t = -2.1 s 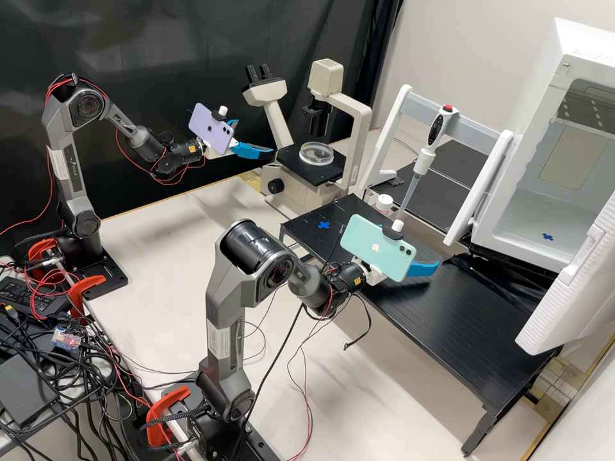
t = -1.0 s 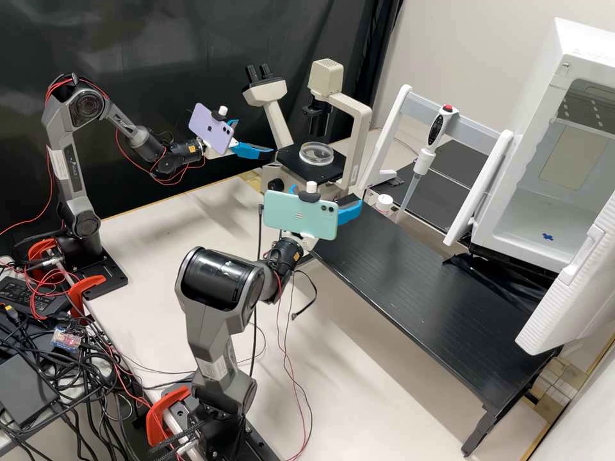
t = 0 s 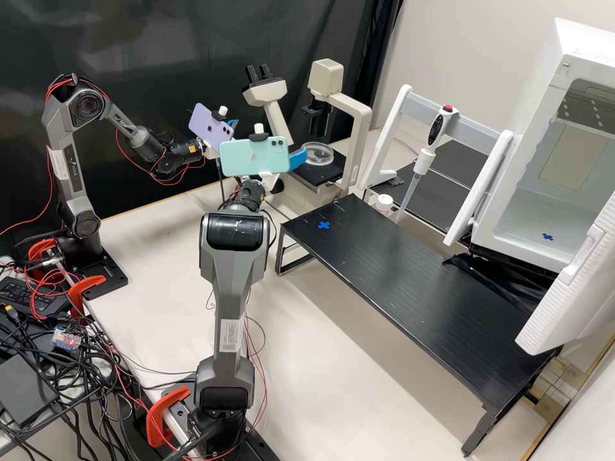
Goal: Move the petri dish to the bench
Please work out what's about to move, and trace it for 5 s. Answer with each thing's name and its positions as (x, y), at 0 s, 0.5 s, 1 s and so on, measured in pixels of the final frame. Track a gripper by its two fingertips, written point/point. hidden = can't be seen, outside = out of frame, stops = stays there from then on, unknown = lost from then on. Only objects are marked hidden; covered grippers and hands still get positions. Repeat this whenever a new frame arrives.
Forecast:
robot's right gripper: (307, 150)/(250, 149) (322, 157)/(269, 150) (333, 154)/(281, 144) (332, 163)/(283, 151) (332, 166)/(282, 154) (333, 160)/(283, 140) (334, 157)/(284, 141) (336, 161)/(287, 144) (337, 164)/(289, 148) (336, 168)/(289, 153) (326, 169)/(298, 160)

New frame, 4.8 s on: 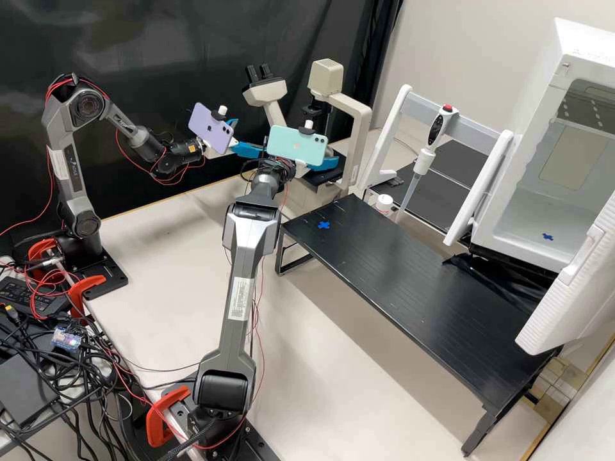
clear petri dish: (316, 154) (316, 154) (316, 154) (316, 154) (316, 154) (319, 162) (307, 168) (326, 178) (332, 210) (333, 214) (333, 217)
robot's right gripper: (327, 168)/(298, 158) (326, 170)/(298, 160) (326, 170)/(298, 160) (326, 170)/(298, 161) (326, 174)/(298, 165) (335, 169)/(306, 161) (321, 170)/(290, 161) (342, 179)/(310, 165) (348, 214)/(317, 200) (351, 225)/(320, 211) (357, 230)/(306, 208)

